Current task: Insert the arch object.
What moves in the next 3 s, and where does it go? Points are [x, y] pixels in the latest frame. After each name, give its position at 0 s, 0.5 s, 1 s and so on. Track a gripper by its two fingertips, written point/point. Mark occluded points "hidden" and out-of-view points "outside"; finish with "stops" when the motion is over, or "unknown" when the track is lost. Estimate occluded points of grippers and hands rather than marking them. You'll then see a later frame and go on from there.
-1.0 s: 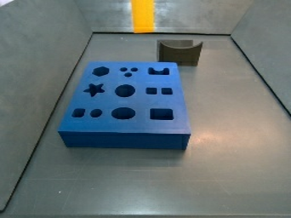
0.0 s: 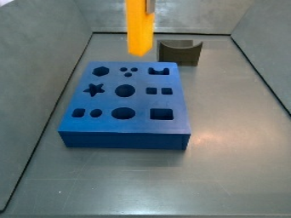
yellow arch block: [140, 25] [143, 32] [152, 39] [157, 46] [160, 51] [160, 57] [160, 66]
robot gripper: [151, 13]/[135, 9] [151, 24]/[140, 20] [156, 33]/[150, 27] [159, 41]/[156, 35] [160, 47]/[160, 41] [160, 54]/[160, 47] [160, 64]/[159, 57]

